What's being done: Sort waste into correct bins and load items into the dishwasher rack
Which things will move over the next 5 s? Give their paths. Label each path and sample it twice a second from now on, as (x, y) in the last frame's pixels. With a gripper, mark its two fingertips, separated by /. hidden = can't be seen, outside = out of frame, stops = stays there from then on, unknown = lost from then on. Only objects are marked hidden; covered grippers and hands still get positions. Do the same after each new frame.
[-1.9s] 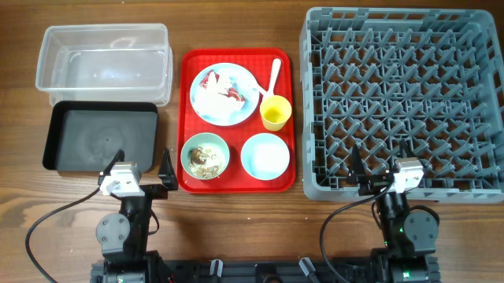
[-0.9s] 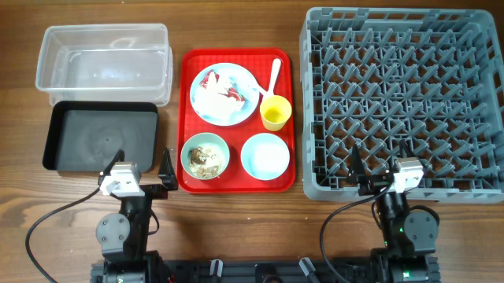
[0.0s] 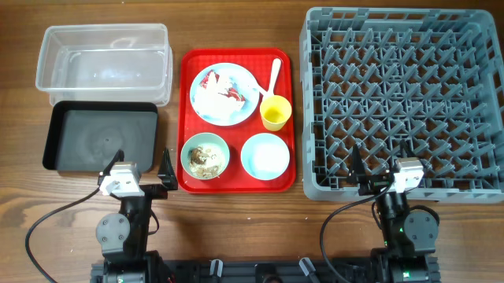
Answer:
large white napkin: (215, 101) (215, 101) (215, 101) (215, 101) (215, 101) (215, 101) (215, 101) hidden hidden (110, 80) (110, 80)
red snack wrapper: (223, 89) (223, 89) (223, 89) (223, 89) (223, 89) (223, 89) (223, 89) (231, 89) stops
white plastic fork: (263, 92) (263, 92) (263, 92) (263, 92) (263, 92) (263, 92) (263, 92) (277, 86) (283, 84) stops
robot's left gripper: (123, 151)/(164, 149) (123, 151)/(165, 149) (122, 141)/(166, 143) (143, 87)/(183, 88) (193, 75)/(232, 78) (200, 85)/(237, 88) (202, 105)/(233, 107) (215, 108)/(215, 108) (159, 53)/(159, 53) (111, 68)/(145, 55) (178, 52)/(215, 53)
robot's right gripper: (356, 145)/(399, 141) (356, 145)/(399, 141) (359, 141)/(403, 137) (360, 116)/(404, 112) (353, 84)/(396, 81) (334, 97)/(371, 93) (333, 97)/(370, 93) stops

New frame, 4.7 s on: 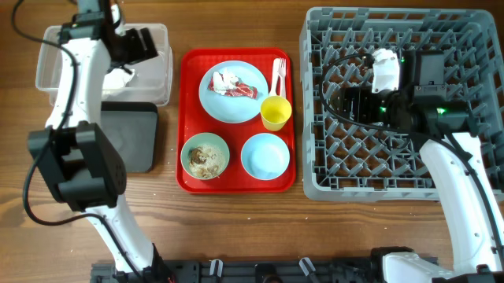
small crumpled white tissue: (224, 82) (224, 82) (224, 82) hidden hidden (121, 76) stops
robot's left gripper: (122, 60)/(157, 49) (209, 60)/(244, 67) (213, 81)/(245, 81) (229, 86)/(229, 86) (218, 75)/(218, 75) (123, 50)/(136, 44) (125, 60)/(160, 48) (211, 59)/(246, 66) (227, 89)/(258, 74) (243, 98)/(263, 86) (251, 94)/(252, 94)

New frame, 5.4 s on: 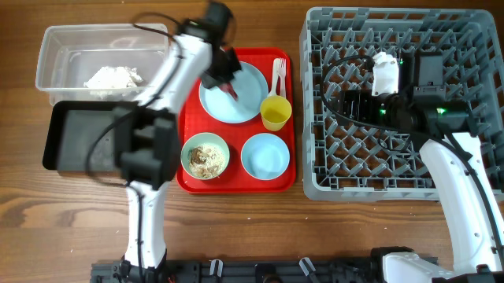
red snack wrapper: (227, 85) (147, 55) (143, 72) (150, 69) (150, 69) hidden hidden (150, 69) stops
yellow cup: (276, 112) (276, 112) (276, 112) (276, 112) (276, 112) (268, 104) (255, 91) (251, 70) (255, 58) (261, 56) (276, 59)
robot's left gripper: (229, 79)/(229, 79) (145, 48)/(145, 47) (131, 65)/(162, 49) (234, 78)/(259, 76) (250, 97)/(272, 98) (262, 102)/(264, 103) (249, 97)/(249, 97) (236, 72)/(236, 72) (240, 65)/(240, 65) (241, 63)/(241, 63) (247, 70)/(249, 63)
robot's right gripper: (332, 104)/(369, 102) (332, 104)/(369, 102) (332, 103)/(369, 100) (332, 102)/(369, 99) (332, 102)/(369, 99) (332, 102)/(369, 99) (323, 94)/(356, 93) (280, 84)/(298, 69) (268, 85)/(275, 67) (260, 78)/(268, 60) (259, 75)/(265, 62)

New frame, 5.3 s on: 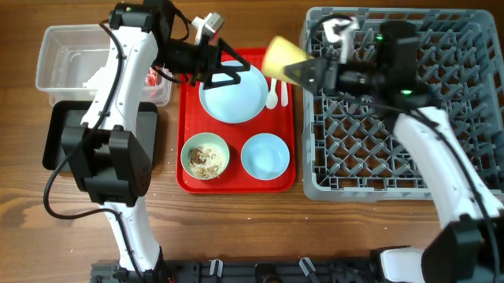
yellow cup: (285, 61) (334, 117) (338, 157) (336, 163) (335, 168) (333, 174) stops
robot's left gripper: (240, 79)/(249, 67) (215, 88)/(233, 86) (189, 85)/(213, 85) (187, 85)/(212, 84) (187, 85)/(212, 83) (215, 79)/(238, 76) (244, 92)/(265, 94) (247, 99)/(266, 101) (250, 100)/(268, 102) (254, 93)/(273, 95) (226, 93)/(244, 90)
robot's right gripper: (288, 71)/(297, 69) (347, 139)/(370, 148) (328, 158)/(353, 166) (322, 167)/(356, 176) (309, 79)/(340, 86) (293, 66)/(322, 72) (315, 72)/(343, 81) stops

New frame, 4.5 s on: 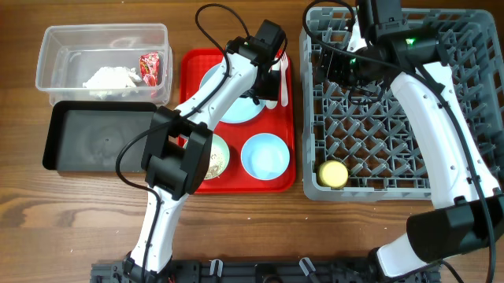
green bowl: (206, 156) (206, 156) (206, 156) (206, 156) (206, 156) (202, 153) (154, 132) (102, 129) (106, 126) (106, 120) (106, 114)
rice and food scraps: (205, 161) (205, 161) (205, 161) (205, 161) (205, 161) (203, 159) (154, 135) (101, 138) (103, 151) (107, 148) (111, 146)
robot's left gripper: (254, 93)/(273, 95) (226, 93)/(244, 90) (203, 125)/(216, 122) (209, 133)/(223, 130) (219, 148)/(232, 145) (224, 152)/(224, 152) (177, 118)/(177, 118) (113, 114)/(113, 114) (102, 113)/(102, 112) (97, 102)/(97, 102) (92, 101)/(92, 101)

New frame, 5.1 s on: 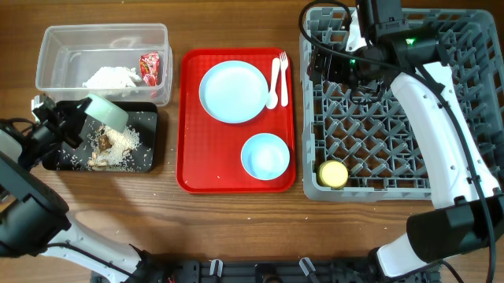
green bowl: (106, 113) (114, 105) (205, 137) (217, 148) (217, 148) (217, 148) (217, 148) (217, 148) (213, 145) (208, 139) (208, 139)
robot's left gripper: (90, 99)/(90, 99) (117, 92)/(117, 92) (225, 129)/(225, 129) (227, 146)/(241, 144) (189, 108)/(210, 101) (140, 100)/(160, 88) (140, 100)/(160, 88) (137, 101)/(162, 86) (112, 97)/(142, 76) (103, 100)/(135, 75) (103, 100)/(135, 75)
robot's right gripper: (309, 71)/(348, 80) (309, 71)/(348, 79) (309, 71)/(348, 79) (308, 70)/(346, 78) (264, 69)/(291, 75) (249, 93)/(266, 98) (248, 106)/(263, 111) (228, 128)/(245, 126) (226, 138)/(235, 136) (231, 135)/(231, 135) (224, 137)/(234, 136)

